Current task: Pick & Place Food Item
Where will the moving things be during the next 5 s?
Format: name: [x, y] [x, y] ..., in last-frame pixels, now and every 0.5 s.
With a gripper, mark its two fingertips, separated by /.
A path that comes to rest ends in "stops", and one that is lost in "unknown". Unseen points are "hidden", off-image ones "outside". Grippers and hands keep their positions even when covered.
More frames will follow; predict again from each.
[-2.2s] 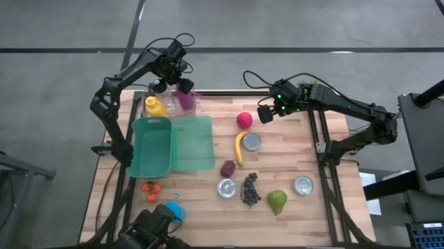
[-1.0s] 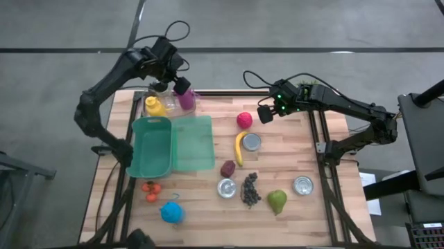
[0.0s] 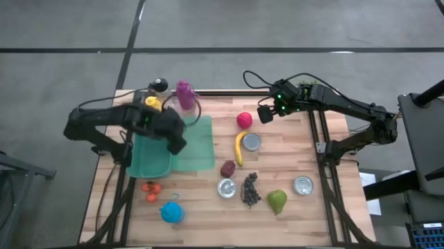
robot's left gripper: [167, 127]/[179, 139] [159, 160]/[171, 172] [154, 180]/[166, 191] [157, 184]/[169, 196] [158, 196]/[170, 208] [156, 202]/[169, 213] [157, 205]/[170, 217] [160, 204]/[172, 217] [161, 203]/[172, 217] [164, 204]/[172, 220] [165, 203]/[172, 220]

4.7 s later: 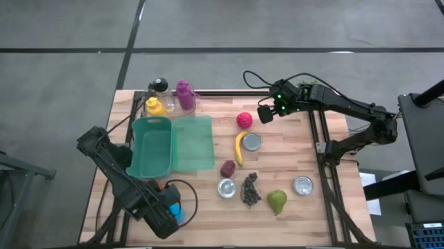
blue bottle: [173, 212] [173, 212] [173, 212] [173, 212] [174, 212] [173, 212] [173, 212] [177, 206] [183, 186] [189, 154] [186, 124]
robot's left gripper: [164, 204]/[172, 220] [166, 202]/[173, 220] [166, 203]/[173, 220] [165, 203]/[172, 219] [165, 203]/[172, 220] [166, 205]/[171, 217] [166, 206]/[171, 216] [168, 200]/[173, 211] [171, 181]/[178, 190] [177, 141]/[183, 150] [173, 115]/[181, 120]

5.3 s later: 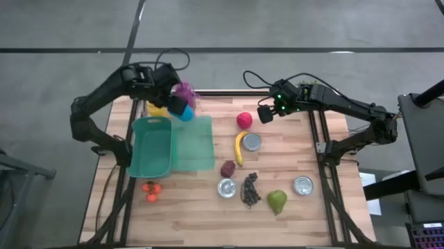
robot's left gripper: [168, 103]/[177, 106] [166, 94]/[176, 97] [171, 95]/[179, 99] [173, 95]/[182, 98] [178, 98]/[186, 102] [178, 101]/[186, 104] [178, 102]/[187, 106] [176, 101]/[189, 106] [175, 100]/[188, 105] [170, 92]/[184, 98] [170, 89]/[183, 96]

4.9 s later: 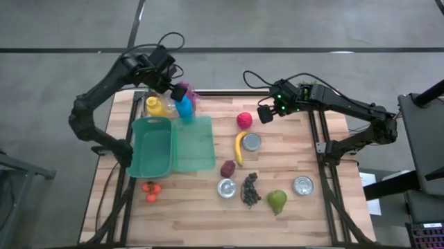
robot's left gripper: [169, 88]/[182, 95] [171, 96]/[182, 104] [168, 96]/[178, 108] [169, 101]/[177, 115] [164, 123]/[171, 134] [166, 137]/[173, 150] [153, 157]/[160, 171] [144, 175]/[153, 188] [141, 187]/[153, 199] [139, 196]/[154, 205] [141, 193]/[157, 199]

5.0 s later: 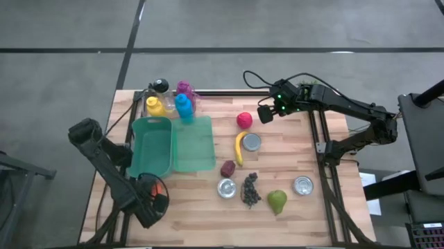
red tomato cluster: [151, 191] [151, 191] [151, 191] [151, 191] [152, 191] [153, 191] [154, 192] [154, 195] [156, 197] [156, 183] [155, 164]
robot's left gripper: [141, 193]/[157, 199] [143, 192]/[157, 196] [145, 186]/[158, 190] [145, 185]/[156, 188] [148, 186]/[153, 188] [150, 187]/[151, 187] [152, 189]/[152, 189] [153, 193]/[154, 193] [155, 192]/[155, 192] [155, 178]/[155, 178] [151, 157]/[151, 158]

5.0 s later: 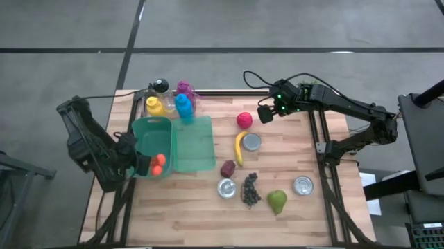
red tomato cluster: [155, 164] [155, 163] [155, 156] [155, 147] [155, 141] [154, 145] [157, 147] [158, 149] stops
robot's left gripper: [151, 157]/[151, 158] [152, 157]/[152, 157] [152, 150]/[152, 150] [152, 136]/[152, 136] [151, 134]/[151, 134] [150, 140]/[150, 140] [154, 141]/[154, 141] [156, 144]/[157, 144] [156, 147]/[157, 147] [155, 146]/[162, 147] [155, 146]/[164, 148]

